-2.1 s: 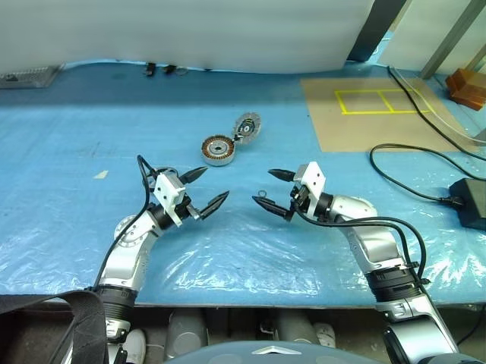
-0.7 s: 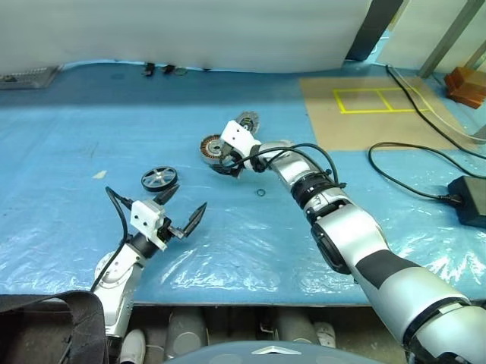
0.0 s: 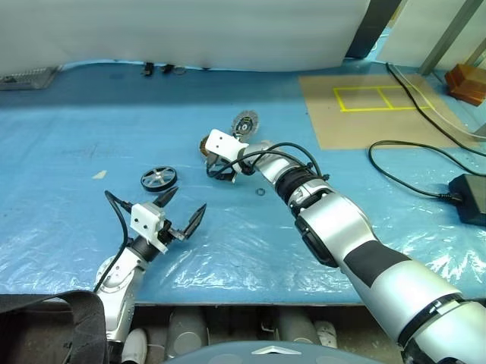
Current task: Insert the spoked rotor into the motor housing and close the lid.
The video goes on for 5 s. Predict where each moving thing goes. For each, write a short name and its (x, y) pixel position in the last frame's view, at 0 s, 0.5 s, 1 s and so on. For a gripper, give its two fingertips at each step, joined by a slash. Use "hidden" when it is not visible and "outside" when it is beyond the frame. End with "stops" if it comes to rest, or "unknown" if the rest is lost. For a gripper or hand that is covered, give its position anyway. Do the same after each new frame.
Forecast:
motor housing with copper coils: (217, 149) (217, 152) (215, 157) (215, 158) (216, 159) (215, 171) (216, 186) (217, 197) stops
round grey lid with circuit board: (245, 126) (244, 126) (233, 124) (233, 124) (232, 124) (220, 134) (212, 147) (214, 158) stops
left gripper: (178, 187)/(207, 203) (182, 187)/(210, 204) (183, 184)/(211, 202) (184, 184)/(211, 202) (184, 184)/(211, 202) (185, 184)/(211, 204) (186, 185)/(212, 206) (187, 188)/(211, 209) (189, 186)/(213, 209) (197, 186)/(219, 210) (203, 185)/(222, 211)
right gripper: (213, 152)/(208, 173) (214, 153)/(209, 176) (214, 155)/(209, 177) (209, 157)/(204, 176) (212, 158)/(208, 174) (213, 169)/(213, 185) (216, 183)/(219, 200) (216, 192)/(219, 213) (208, 178)/(213, 212) (243, 156)/(233, 186) (274, 180)/(261, 205)

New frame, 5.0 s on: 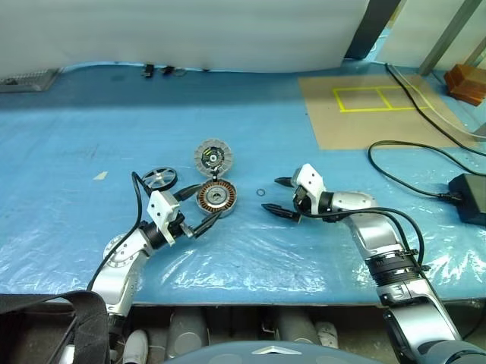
small dark ring washer: (260, 193) (260, 193) (260, 193) (260, 193) (254, 188) (231, 186) (219, 188) (218, 192) stops
left gripper: (203, 185)/(222, 211) (203, 186)/(223, 211) (202, 186)/(223, 211) (202, 186)/(223, 211) (197, 187)/(218, 211) (189, 188)/(211, 212) stops
right gripper: (274, 180)/(261, 205) (273, 181)/(259, 203) (268, 183)/(256, 202) (263, 187)/(257, 198) (256, 185)/(251, 193) (233, 181)/(228, 189) (220, 183)/(216, 191) (218, 187)/(215, 195) stops

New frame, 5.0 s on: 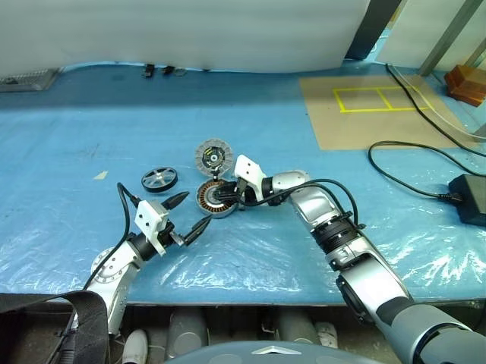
left gripper: (190, 192)/(213, 215) (190, 191)/(213, 214) (191, 190)/(214, 213) (192, 190)/(215, 213) (192, 190)/(215, 213) (193, 190)/(216, 213) (193, 191)/(216, 214) (193, 192)/(216, 214) (193, 191)/(216, 214) (193, 191)/(216, 214) (182, 175)/(203, 197)

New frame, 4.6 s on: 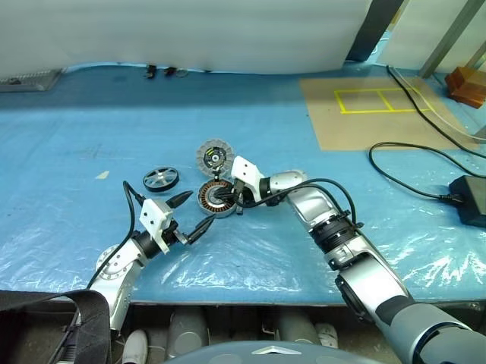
spoked rotor: (161, 179) (160, 179) (159, 179) (160, 179) (161, 178) (164, 177) (164, 177) (164, 177) (171, 170) (187, 163) (212, 174)
left gripper: (193, 191)/(216, 214) (179, 171)/(200, 193) (166, 150)/(184, 172) (165, 151)/(177, 170) (163, 152)/(169, 168) (162, 160)/(164, 178) (162, 163)/(164, 181) (163, 167)/(164, 182) (170, 163)/(172, 174) (186, 156)/(187, 167) (210, 167)/(212, 179)
right gripper: (216, 193)/(214, 196) (219, 190)/(217, 193) (220, 187)/(219, 190) (219, 187)/(217, 190) (217, 187)/(216, 190) (216, 188)/(215, 191) (216, 188)/(215, 191) (217, 189)/(215, 192) (221, 188)/(220, 191) (231, 188)/(229, 191) (246, 194)/(246, 196)

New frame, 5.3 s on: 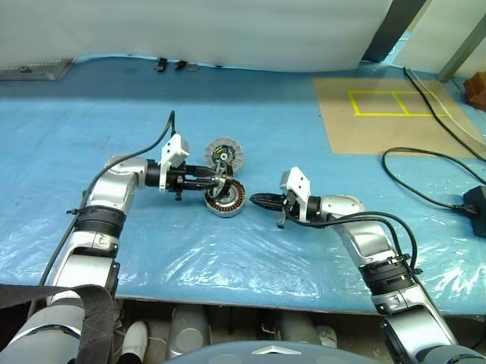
spoked rotor: (219, 180) (221, 183) (220, 187) (220, 185) (219, 186) (224, 192) (226, 195) stops
left gripper: (216, 173)/(218, 184) (217, 174)/(219, 186) (218, 179)/(219, 190) (217, 177)/(218, 187) (216, 179)/(219, 188) (218, 169)/(221, 188) (222, 172)/(225, 186) (227, 187)/(229, 190) (227, 187)/(229, 190) (228, 186)/(229, 189) (232, 192)/(232, 195)

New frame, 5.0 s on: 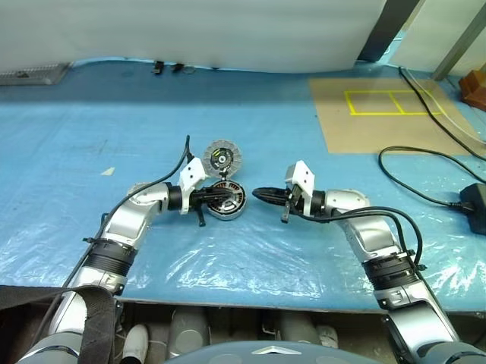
round grey lid with circuit board: (222, 158) (219, 158) (221, 158) (221, 158) (229, 158) (251, 159) (253, 158) (244, 155) (235, 152) (233, 153) (222, 151)
left gripper: (232, 192)/(232, 195) (233, 182)/(234, 185) (190, 182)/(191, 184) (213, 172)/(214, 175) (222, 165)/(223, 168) (230, 154)/(231, 157) (229, 156)/(230, 158) (213, 172)/(214, 174) (196, 188)/(197, 190) stops
right gripper: (252, 191)/(251, 193) (250, 190)/(249, 193) (251, 190)/(250, 192) (252, 193)/(251, 196) (253, 196)/(252, 199) (256, 194)/(255, 197) (263, 190)/(262, 193) (256, 178)/(255, 181) (249, 167)/(248, 169) (245, 162)/(244, 165) (229, 155)/(228, 158)

